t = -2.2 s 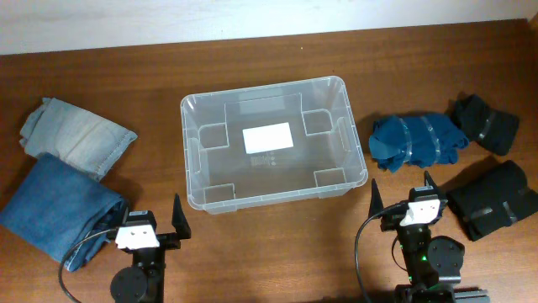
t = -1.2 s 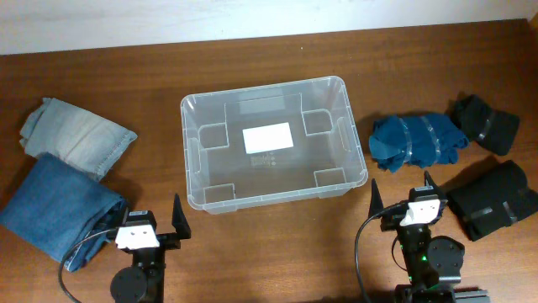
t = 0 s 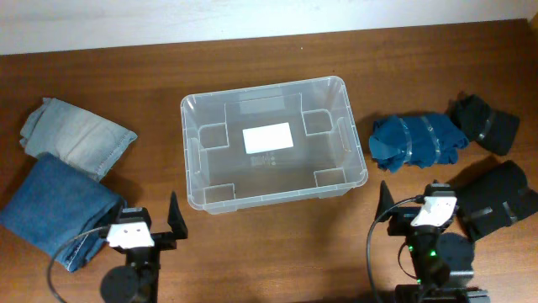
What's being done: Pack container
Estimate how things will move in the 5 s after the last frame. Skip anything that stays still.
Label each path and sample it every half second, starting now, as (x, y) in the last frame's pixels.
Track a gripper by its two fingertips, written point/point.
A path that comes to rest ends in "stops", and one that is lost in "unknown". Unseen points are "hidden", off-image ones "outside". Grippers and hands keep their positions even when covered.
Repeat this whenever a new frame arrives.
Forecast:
large black clothing bundle: (493, 200) (493, 200) (493, 200) (493, 200) (493, 200) (490, 198) (483, 194) (466, 160) (419, 102) (316, 127) (233, 149)
robot's left gripper: (125, 197)/(173, 193) (123, 174)/(172, 170) (124, 168)/(172, 164) (122, 167)/(171, 163) (122, 167)/(171, 163) (122, 167)/(171, 162) (122, 166)/(170, 162) (122, 166)/(170, 162) (117, 172)/(166, 166) (102, 181)/(151, 169) (102, 181)/(151, 169)
robot's right gripper: (383, 183)/(428, 183) (386, 172)/(431, 176) (457, 178)/(495, 207) (498, 197)/(512, 236) (508, 202)/(522, 239) (498, 194)/(509, 223) (494, 202)/(495, 206) (493, 177)/(493, 178) (405, 89)/(406, 89) (267, 112)/(268, 112) (239, 140)/(240, 140)

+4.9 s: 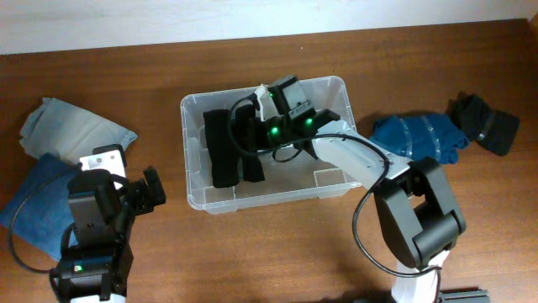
large black clothing bundle: (233, 146) (235, 157) (236, 157) (236, 157) (236, 157) (236, 157) (236, 157) (238, 157) (243, 158) stops
blue taped clothing bundle: (417, 141) (417, 141) (417, 141) (417, 141) (415, 140) (408, 128) (375, 116) (301, 140) (303, 145) stops
robot's right gripper: (238, 138)/(240, 138) (224, 149)/(254, 148) (336, 91)/(372, 97) (419, 143)/(444, 171) (407, 142)/(425, 169) (408, 146)/(408, 146) (383, 110)/(384, 110) (315, 160)/(316, 160) (305, 147)/(334, 134) (350, 107)/(385, 103) (371, 160)/(377, 160)

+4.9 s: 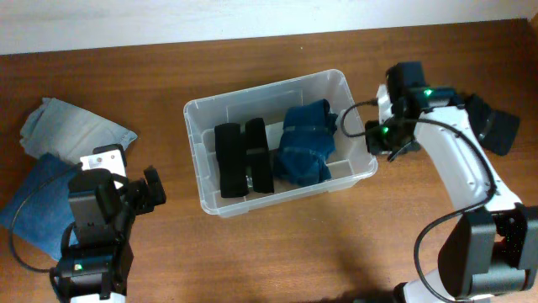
robot's right gripper: (373, 151)/(379, 151) (373, 146)/(377, 146) (460, 106)/(490, 132) (492, 141)/(504, 173) (482, 145)/(486, 176) (493, 131)/(493, 160) (474, 146)/(474, 148) (470, 143)/(470, 143) (475, 136)/(477, 157) (486, 147)/(488, 183) (495, 133)/(498, 165)

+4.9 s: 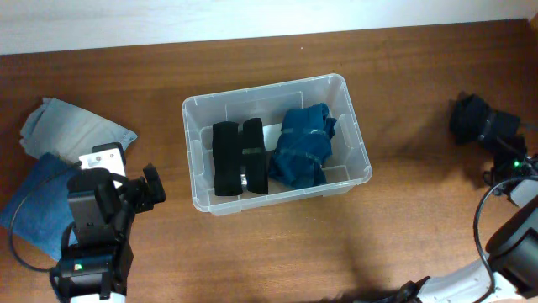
small black clothing bundle: (485, 125) (485, 125) (482, 123) (459, 128) (449, 138) (456, 151) (459, 152) (443, 140) (454, 124) (351, 93) (315, 120)
robot's right gripper: (496, 137)/(498, 171) (491, 137)/(492, 149) (487, 142)/(487, 142) (472, 115)/(472, 115) (428, 94)/(428, 94) (464, 147)/(481, 184) (458, 138)/(466, 168) (447, 149)/(447, 150) (459, 123)/(460, 123) (352, 105)/(352, 105) (285, 144)/(292, 142)

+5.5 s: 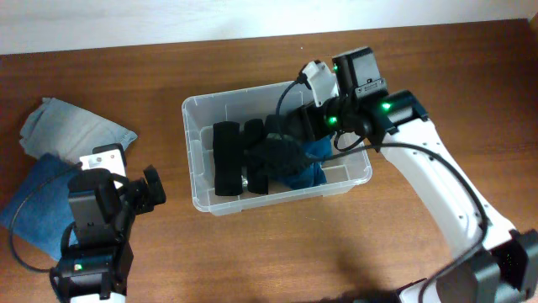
folded dark blue jeans: (62, 210) (62, 210) (62, 210) (62, 210) (62, 210) (62, 210) (64, 206) (71, 186) (128, 123) (235, 109) (291, 130)
folded light blue jeans: (77, 138) (77, 138) (77, 138) (77, 138) (77, 138) (77, 138) (78, 136) (83, 127) (86, 123) stops
robot's left gripper: (102, 180)/(151, 169) (102, 180)/(151, 169) (102, 180)/(151, 168) (40, 232)/(77, 193) (41, 272)/(60, 227) (43, 266)/(59, 224) (58, 234)/(65, 214) (73, 205)/(74, 201) (95, 123)/(98, 120) (237, 112)/(242, 113) (287, 127)/(293, 125)
robot's right gripper: (285, 123)/(307, 111) (287, 157)/(291, 155) (285, 142)/(302, 132) (340, 111)/(381, 100) (343, 114)/(384, 105) (342, 116)/(382, 107) (342, 116)/(382, 107) (342, 116)/(382, 107) (343, 115)/(383, 108) (399, 109)/(444, 117) (401, 109)/(445, 117)

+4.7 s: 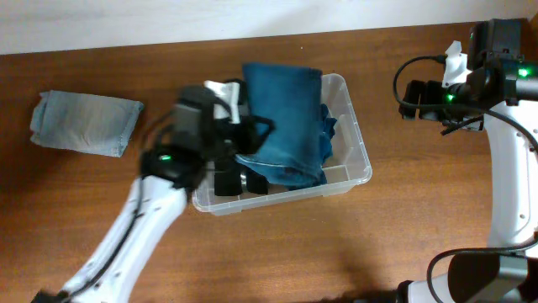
folded dark blue jeans: (282, 125) (298, 133) (304, 137) stops
folded light blue jeans: (86, 123) (86, 123) (86, 123) (86, 123) (86, 123) (86, 123) (86, 123) (86, 123) (86, 123) (93, 121) (104, 119)
robot's left gripper: (267, 122)/(273, 122) (293, 133)/(299, 131) (282, 147)/(306, 137) (259, 106)/(264, 105) (294, 116)/(294, 116) (296, 122)/(305, 124) (139, 101)/(182, 89) (81, 163)/(98, 128) (88, 158)/(102, 125) (91, 137)/(91, 136) (96, 133)/(97, 129)

